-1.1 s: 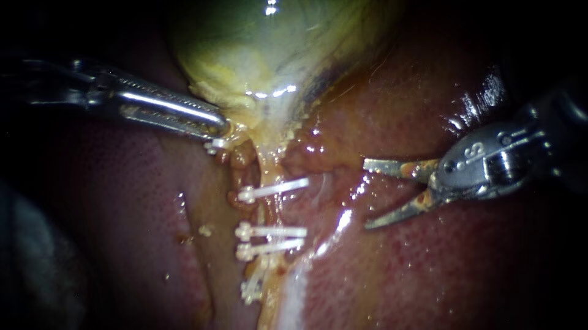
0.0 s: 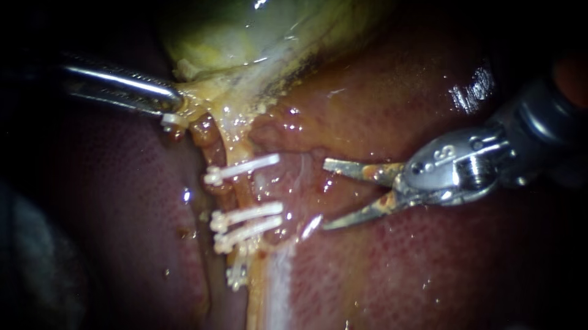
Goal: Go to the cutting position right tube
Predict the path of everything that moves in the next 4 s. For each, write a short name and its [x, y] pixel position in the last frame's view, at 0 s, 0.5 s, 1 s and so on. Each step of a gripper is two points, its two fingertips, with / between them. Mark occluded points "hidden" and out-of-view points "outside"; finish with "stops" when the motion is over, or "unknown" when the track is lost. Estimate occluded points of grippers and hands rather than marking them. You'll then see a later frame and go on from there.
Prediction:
pale tube with white clips: [246, 204] [246, 204] [246, 204] [245, 204] [244, 204] [240, 204] [234, 205] [232, 208] [232, 210]
right gripper: [324, 164]/[323, 227] [293, 167]/[287, 225] [263, 170]/[253, 223] [243, 173]/[232, 222] [223, 175]/[210, 222] [196, 174]/[185, 221] [175, 176]/[171, 225] [164, 181]/[164, 232] [156, 187]/[159, 240]

